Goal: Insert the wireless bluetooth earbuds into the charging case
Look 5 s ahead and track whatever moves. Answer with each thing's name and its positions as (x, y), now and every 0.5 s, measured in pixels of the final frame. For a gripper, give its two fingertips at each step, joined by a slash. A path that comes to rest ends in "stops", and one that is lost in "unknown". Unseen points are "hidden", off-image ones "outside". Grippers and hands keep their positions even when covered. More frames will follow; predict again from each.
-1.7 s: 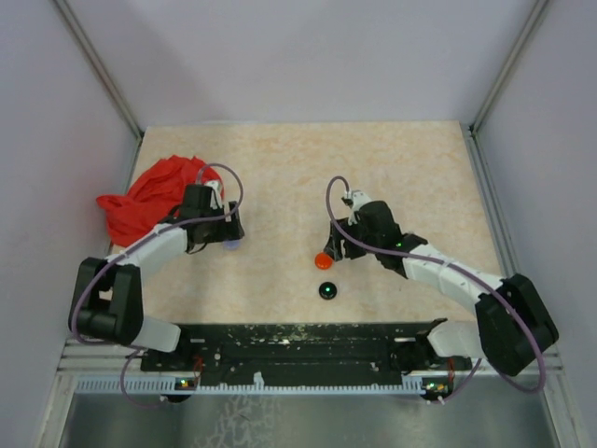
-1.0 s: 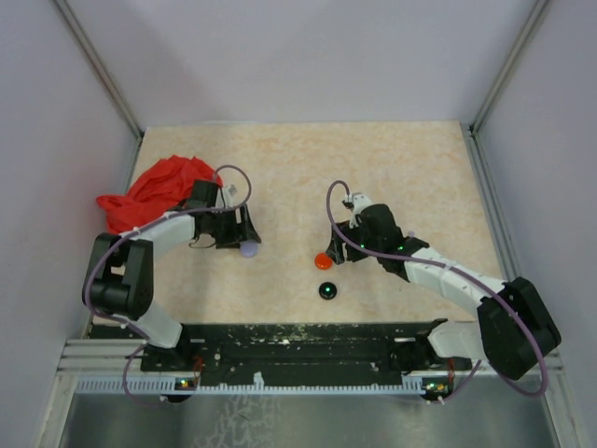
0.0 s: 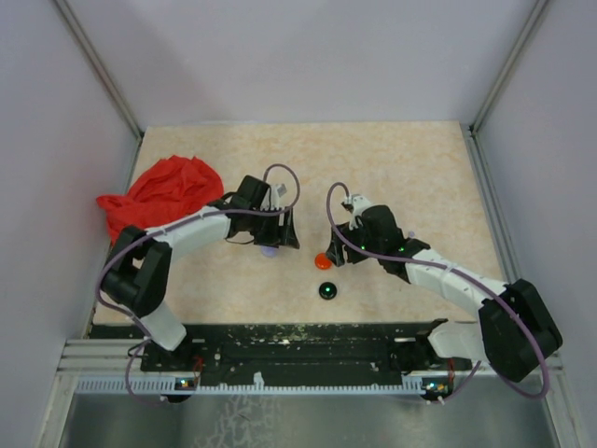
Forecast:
lilac charging case: (270, 249) hidden hidden hidden hidden (291, 245) (295, 245) (298, 245) (309, 233) (306, 239) (300, 245)
robot's left gripper: (279, 246)/(298, 246) (259, 244)/(280, 249) (260, 247)/(276, 255) (266, 248)/(280, 255) (278, 238)/(290, 248) (294, 235)/(303, 250) (299, 232)/(307, 248) (297, 231)/(307, 250) (288, 224)/(300, 251) (292, 232)/(294, 254) (296, 238)/(295, 255)
robot's right gripper: (326, 254)/(344, 247) (324, 254)/(341, 247) (324, 255)/(341, 247) (323, 256)/(340, 248) (315, 244)/(331, 239) (302, 234)/(315, 229) (297, 239)/(306, 235) (300, 238)/(304, 236) (311, 230)/(314, 228) (311, 237)/(313, 233) (302, 246)/(303, 241)

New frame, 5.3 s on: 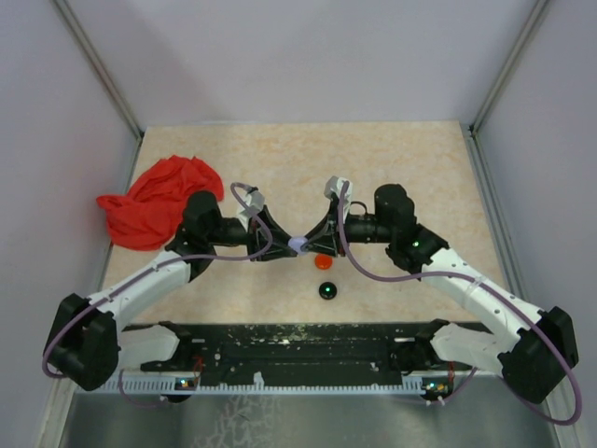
lilac charging case: (298, 245) (296, 247) (292, 243) (284, 226) (276, 209) (275, 207) (276, 209) (277, 210) stops
robot's left gripper: (297, 244)/(297, 252) (296, 250)/(295, 255) (292, 254)/(292, 259) (287, 231)/(288, 236) (273, 213)/(276, 217) (273, 213)/(276, 217) (274, 216)/(277, 219) (274, 216)/(277, 219) (278, 221)/(281, 225) (278, 218)/(281, 221) (275, 216)/(278, 220)
robot's right gripper: (301, 245)/(302, 240) (300, 248)/(301, 242) (306, 242)/(309, 233) (326, 222)/(337, 214) (372, 231)/(387, 230) (392, 228)/(403, 228) (395, 235)/(403, 235) (397, 234)/(401, 235) (371, 212)/(375, 212) (335, 200)/(339, 199) (306, 200)/(310, 198)

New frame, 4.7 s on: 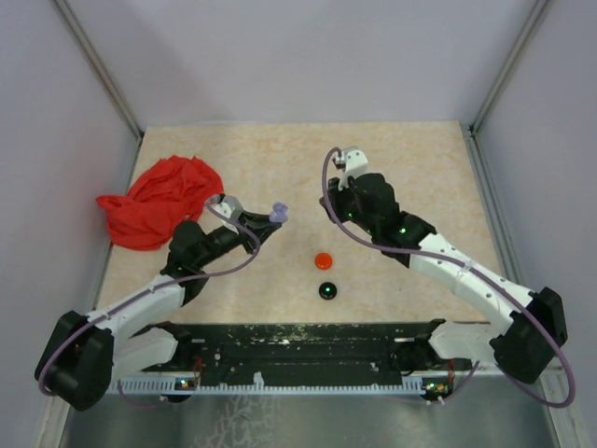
lilac charging case: (278, 213) (277, 215) (276, 218) (280, 229) (276, 230) (273, 227) (273, 223) stops
lilac earbud: hidden hidden (287, 215) (284, 220) (282, 224) (279, 227) (279, 226) (279, 225) stops
robot's left gripper: (277, 218)/(280, 222) (275, 217)/(278, 220) (276, 219)/(277, 223) (279, 235)/(278, 239) (276, 236)/(276, 240) (274, 232)/(273, 236) (272, 227)/(272, 232) stops
robot's right gripper: (322, 199)/(326, 197) (302, 202)/(305, 200) (292, 209)/(295, 206) (283, 217)/(285, 213) (282, 227)/(283, 223) (278, 227)/(279, 223) (277, 229)/(279, 224) (280, 222)/(282, 218) stops

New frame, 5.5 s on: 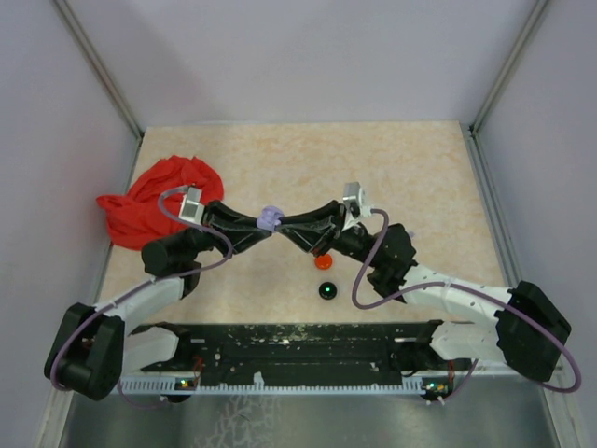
lilac earbud: (411, 235) (411, 235) (411, 235) hidden (411, 235) (411, 235) (411, 235) (410, 235) (403, 232) (365, 214) (327, 203)
robot's right gripper: (276, 224)/(277, 220) (276, 229)/(279, 222) (281, 238)/(288, 224) (311, 210)/(327, 200) (369, 216)/(388, 215) (401, 225)/(416, 228) (412, 231)/(421, 233) (410, 233)/(416, 234) (405, 230)/(409, 231) (368, 205)/(372, 205) (322, 197)/(325, 195)

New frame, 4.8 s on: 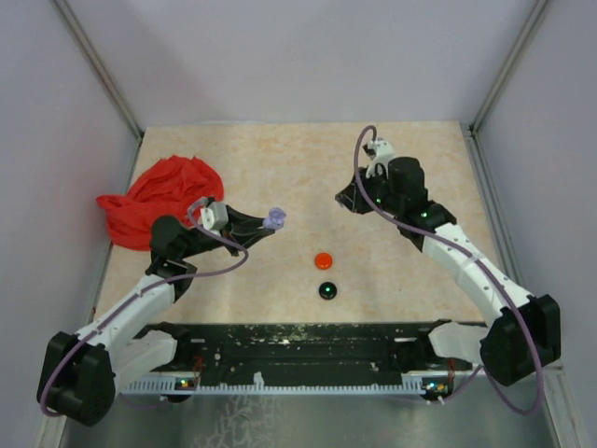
lilac charging case: (274, 219) (274, 220) (274, 223) (272, 229) (269, 232) (268, 234) (268, 236) (268, 240) (270, 245) stops
lilac earbud: (340, 202) (309, 205) (283, 218) (273, 225) (269, 228) (267, 230) (270, 234) (270, 238) (271, 242) (277, 245) (278, 247)
robot's left gripper: (272, 223)/(274, 228) (273, 224)/(274, 229) (273, 227)/(274, 233) (272, 231)/(273, 236) (271, 234)/(272, 239) (270, 236)/(270, 241) (270, 239)/(270, 245) (269, 240)/(269, 246) (272, 249)/(272, 254) stops
robot's right gripper: (337, 196)/(341, 195) (307, 199)/(309, 196) (283, 214)/(284, 210) (270, 223)/(271, 219) (267, 225)/(268, 221) (265, 226)/(266, 223) (269, 230)/(270, 226) (270, 232)/(271, 228) (271, 241)/(271, 236) (277, 244)/(277, 239) (279, 251)/(279, 246)

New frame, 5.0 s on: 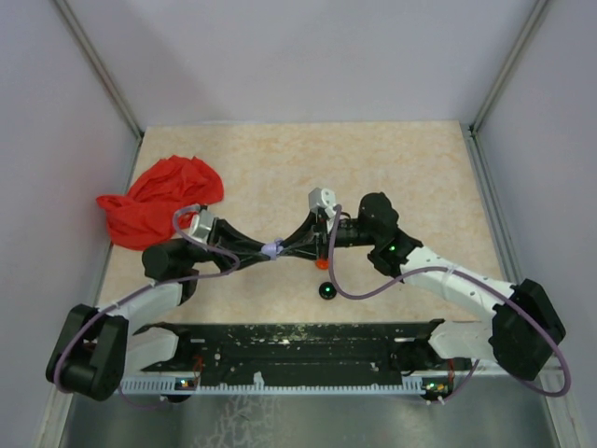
lilac charging case: (272, 249) (275, 241) (273, 239) (273, 240) (273, 245) (272, 245) (271, 241) (272, 242) (274, 239) (290, 224) (316, 218)
robot's left gripper: (271, 250)/(270, 255) (273, 242)/(273, 246) (271, 238)/(271, 243) (270, 242)/(270, 247) (271, 246)/(271, 251) (270, 243)/(270, 249) (269, 239)/(269, 245) (269, 240)/(269, 245) (270, 240)/(270, 246) (257, 211)/(266, 236) (233, 190)/(254, 206)
robot's right gripper: (279, 251)/(279, 246) (279, 245)/(280, 233) (289, 226)/(293, 213) (287, 249)/(290, 226) (280, 259)/(278, 236) (285, 259)/(283, 238) (286, 248)/(288, 227) (273, 255)/(273, 240) (271, 249)/(271, 242) (288, 229)/(289, 222) (319, 225)/(323, 223)

